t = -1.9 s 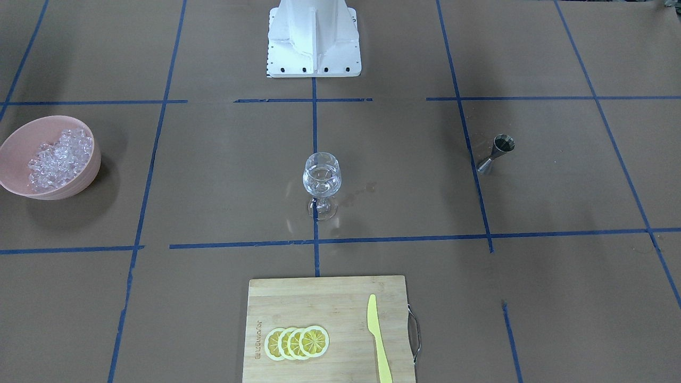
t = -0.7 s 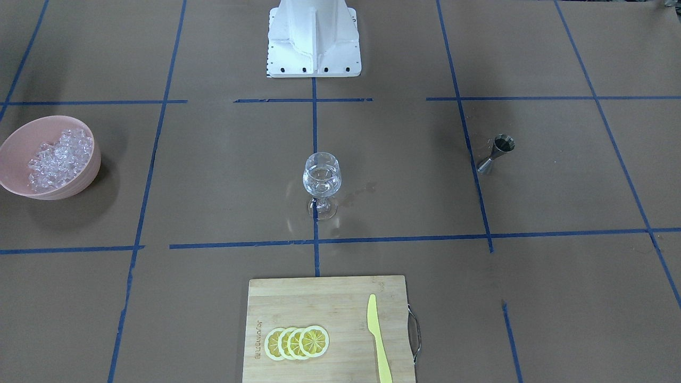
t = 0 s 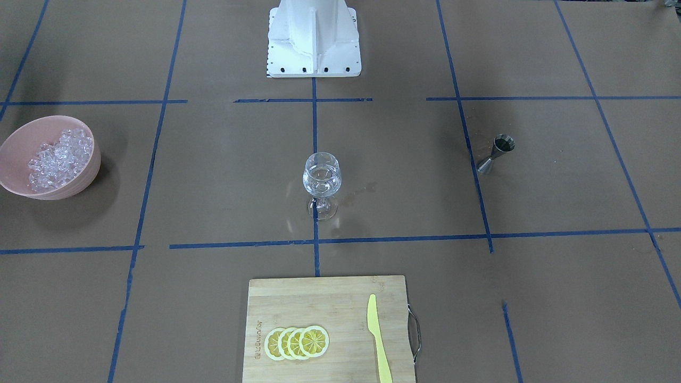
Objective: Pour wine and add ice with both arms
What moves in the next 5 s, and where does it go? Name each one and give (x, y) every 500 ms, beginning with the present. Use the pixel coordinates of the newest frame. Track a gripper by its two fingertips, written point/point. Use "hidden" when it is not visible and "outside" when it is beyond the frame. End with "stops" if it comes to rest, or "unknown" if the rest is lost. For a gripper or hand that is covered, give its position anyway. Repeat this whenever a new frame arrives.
robot's left gripper: outside outside outside/(662, 124) (640, 155)/(593, 137) (611, 147)/(565, 134) (568, 138)/(526, 129) (540, 138)/(501, 131) (525, 144)/(488, 138) (517, 152)/(480, 147) (512, 156)/(477, 151) (508, 160)/(473, 155)

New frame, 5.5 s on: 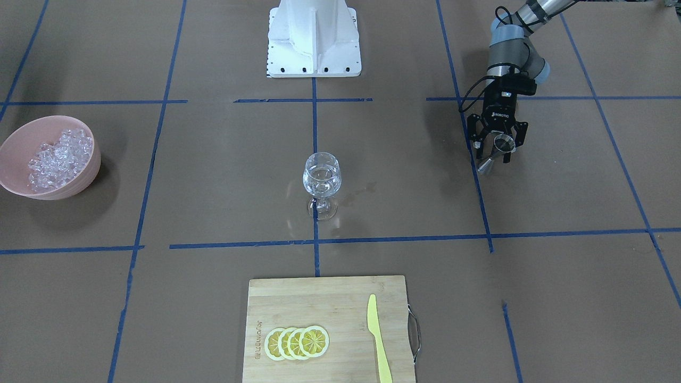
steel jigger: (495, 154) (495, 154) (497, 152) (500, 149) (500, 146) (482, 136) (465, 126) (439, 125) (409, 128) (378, 131) (366, 138)
robot's left gripper: (505, 163)/(480, 159) (500, 164)/(485, 162) (498, 164)/(489, 163) (499, 162)/(491, 161) (500, 157)/(492, 155) (488, 145)/(479, 142) (465, 137)/(457, 133) (428, 136)/(423, 129) (404, 139)/(398, 132) (373, 147)/(367, 140) (362, 158)/(355, 152)

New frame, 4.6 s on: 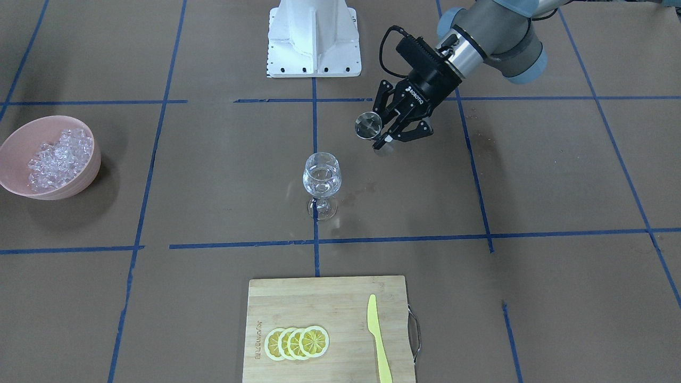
steel jigger: (375, 132) (365, 139) (355, 146) (351, 147) (349, 147) (347, 146) (350, 144) (351, 142) (354, 142) (358, 143) (360, 147)
robot's left gripper: (371, 149)/(365, 141) (362, 159)/(355, 152) (356, 161)/(350, 154) (351, 160)/(345, 154) (350, 161)/(344, 155) (353, 155)/(347, 149) (356, 154)/(350, 148) (357, 151)/(352, 146) (358, 150)/(353, 144) (365, 151)/(360, 145) (368, 157)/(364, 151)

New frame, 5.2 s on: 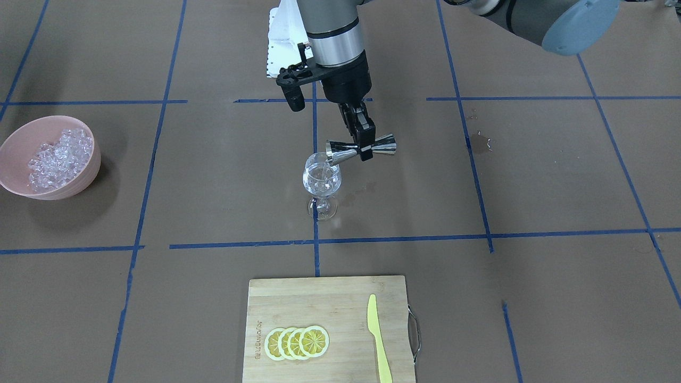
steel jigger: (361, 149) (364, 144) (367, 140) (380, 137) (427, 142) (473, 147) (517, 154) (535, 159) (518, 159) (506, 158) (501, 156)
robot's left gripper: (368, 158)/(364, 152) (368, 162)/(365, 156) (365, 152)/(363, 146) (380, 150)/(375, 145) (424, 168)/(415, 164) (480, 167)/(470, 163) (555, 171)/(543, 168) (528, 172)/(519, 171) (513, 175)/(505, 174) (504, 169)/(496, 168) (499, 166)/(491, 165)

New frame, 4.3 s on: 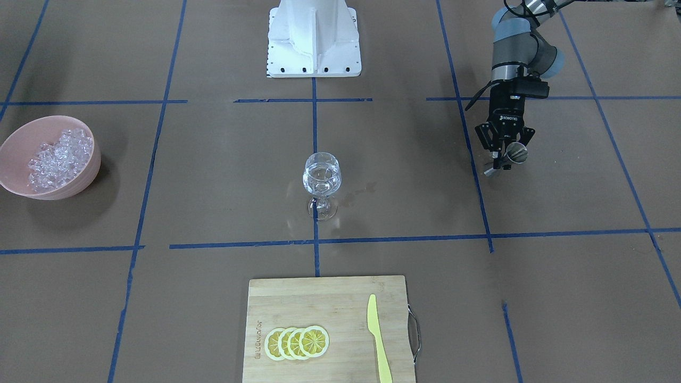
steel jigger: (508, 159) (503, 157) (499, 155) (496, 154) stops
robot's left gripper: (507, 171)/(498, 170) (501, 167)/(492, 166) (497, 166)/(489, 165) (496, 165)/(488, 164) (495, 165)/(486, 164) (502, 163)/(480, 160) (516, 154)/(480, 149) (518, 138)/(481, 129) (527, 138)/(487, 126) (566, 161)/(521, 148) (672, 172)/(616, 158)

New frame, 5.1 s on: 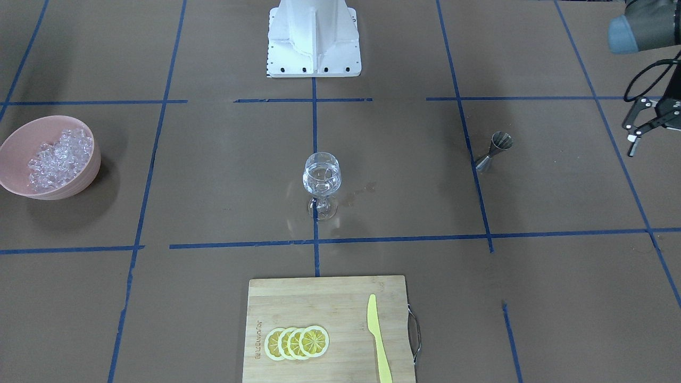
robot's left gripper: outside/(638, 158) outside outside outside/(679, 125) stops
robot's right gripper: outside outside outside outside outside (10, 127)/outside (46, 132)/(2, 134) (59, 142)/(27, 144) (73, 154)/(41, 157) (74, 157)/(47, 160) (78, 155)/(55, 158)

